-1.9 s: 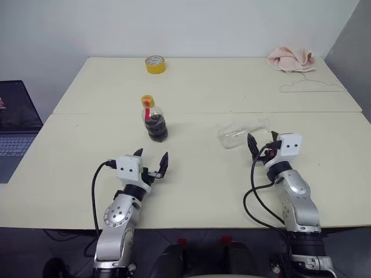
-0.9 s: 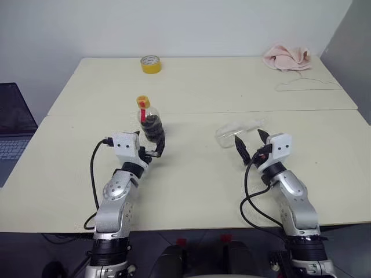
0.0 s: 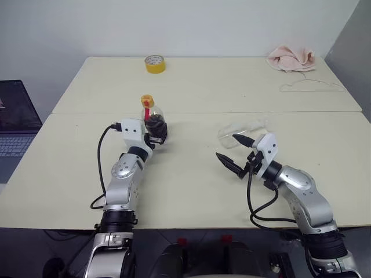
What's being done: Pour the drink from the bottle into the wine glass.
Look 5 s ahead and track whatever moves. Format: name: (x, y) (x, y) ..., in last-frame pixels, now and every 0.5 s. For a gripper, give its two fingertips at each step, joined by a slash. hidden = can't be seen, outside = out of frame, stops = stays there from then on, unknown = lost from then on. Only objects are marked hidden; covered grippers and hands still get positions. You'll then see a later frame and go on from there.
plastic bottle of dark drink: (154, 121) (156, 121) (166, 128) (185, 137) (196, 142) (198, 144) (197, 144) (201, 147) (208, 152) (206, 152) (203, 148)
yellow bottle cap: (147, 100) (150, 101) (161, 107) (182, 116) (196, 122) (199, 124) (199, 124) (204, 128) (211, 137) (205, 139) (201, 133)
left gripper: (142, 120)/(166, 122) (147, 116)/(169, 118) (158, 121)/(176, 124) (177, 130)/(193, 135) (187, 138)/(203, 145) (190, 140)/(205, 148) (190, 141)/(205, 148) (194, 143)/(209, 151) (202, 148)/(216, 158) (199, 148)/(214, 157) (196, 144)/(212, 152)
right gripper: (216, 152)/(232, 135) (217, 153)/(234, 136) (210, 132)/(227, 112) (199, 127)/(216, 107) (188, 130)/(206, 112) (185, 131)/(203, 114) (188, 126)/(198, 117) (195, 131)/(199, 122) (206, 145)/(202, 133) (200, 145)/(196, 131) (195, 131)/(194, 103)

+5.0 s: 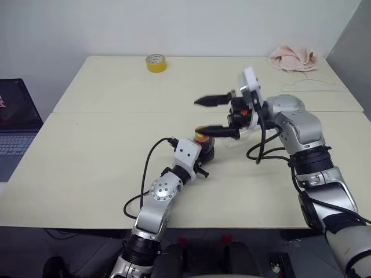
right gripper: (195, 131)/(194, 103) (183, 115)/(198, 92) (180, 130)/(199, 110) (189, 129)/(208, 110) (198, 129)/(216, 110) (202, 130)/(218, 108) (188, 129)/(205, 106) (177, 126)/(195, 107) (176, 125)/(194, 108) (179, 123)/(198, 107) (185, 123)/(203, 108)

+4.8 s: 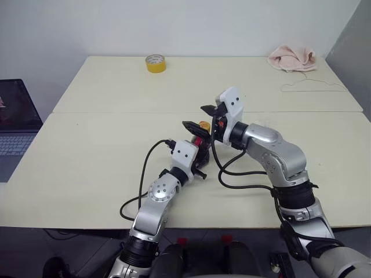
plastic bottle of dark drink: (201, 147) (201, 147) (202, 147) (194, 145) (156, 132) (114, 119) (113, 120) stops
left gripper: (194, 144)/(209, 152) (194, 144)/(209, 152) (195, 144)/(210, 152) (187, 142)/(202, 149) (147, 131)/(164, 135) (105, 120)/(123, 121) (103, 124)/(124, 125) (101, 128)/(125, 129) (131, 145)/(154, 149) (167, 151)/(187, 160) (178, 149)/(198, 162)
right gripper: (182, 122)/(201, 107) (189, 125)/(207, 110) (196, 129)/(213, 113) (205, 129)/(217, 116) (222, 117)/(228, 110) (237, 108)/(237, 105) (235, 109)/(236, 106) (234, 110)/(236, 108) (246, 121)/(247, 118) (254, 133)/(256, 126) (250, 136)/(249, 122)

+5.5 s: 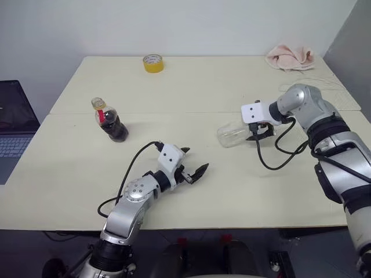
plastic bottle of dark drink: (111, 122) (111, 122) (109, 122) (108, 123) (109, 124) (110, 125) (110, 125) (110, 124) (116, 122) (120, 120) (119, 120)
clear wine glass: (239, 133) (241, 134) (213, 115) (195, 107) (207, 121) (211, 127) (208, 128) (208, 128) (212, 129) (216, 130) (216, 129)
left gripper: (190, 148)/(209, 163) (187, 150)/(206, 164) (187, 150)/(206, 164) (185, 150)/(205, 164) (183, 150)/(203, 164) (182, 150)/(202, 164) (182, 149)/(201, 164) (165, 151)/(185, 162) (129, 143)/(152, 149) (104, 133)/(130, 137) (105, 131)/(131, 133)
right gripper: (246, 140)/(243, 119) (250, 135)/(248, 126) (215, 123)/(217, 118) (192, 120)/(197, 117) (200, 130)/(205, 128) (202, 136)/(206, 134) (197, 150)/(208, 139) (223, 161)/(237, 145) (240, 153)/(250, 127) (238, 142)/(245, 108) (239, 141)/(248, 110)

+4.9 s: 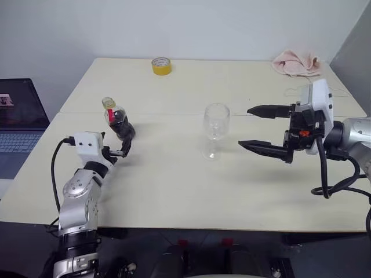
plastic bottle of dark drink: (119, 120) (119, 120) (123, 116) (129, 110) (159, 89) (197, 83) (195, 83) (197, 85) (197, 84) (198, 83) (198, 81)
left gripper: (104, 132)/(131, 134) (107, 125)/(133, 128) (114, 117)/(137, 120) (119, 109)/(139, 112) (150, 87)/(166, 93) (186, 77)/(200, 89) (186, 75)/(195, 90) (191, 76)/(193, 91) (195, 75)/(192, 89) (198, 74)/(191, 88) (199, 73)/(191, 87)
right gripper: (238, 142)/(247, 111) (240, 137)/(250, 107) (242, 137)/(253, 107) (244, 137)/(255, 108) (249, 138)/(261, 109) (251, 137)/(265, 108) (253, 135)/(268, 108) (253, 136)/(268, 110) stops

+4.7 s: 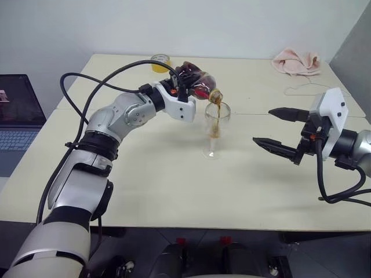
plastic bottle of dark drink: (198, 82) (197, 80) (196, 78) (195, 79) (195, 79) (196, 74) (155, 79) (121, 100) (115, 115) stops
left gripper: (199, 74)/(191, 88) (198, 72)/(190, 87) (197, 69)/(189, 85) (197, 72)/(189, 86) (196, 72)/(188, 86) (192, 67)/(191, 82) (146, 79)/(159, 87) (112, 102)/(130, 104) (101, 113)/(124, 115) (96, 113)/(122, 115) (93, 123)/(121, 121)
right gripper: (253, 138)/(268, 112) (252, 138)/(268, 111) (252, 137)/(268, 109) (250, 136)/(267, 109) (251, 136)/(267, 108) (251, 136)/(267, 109) (251, 137)/(266, 110) (248, 138)/(262, 110) (248, 137)/(260, 108) (249, 137)/(261, 108) (253, 138)/(266, 109)

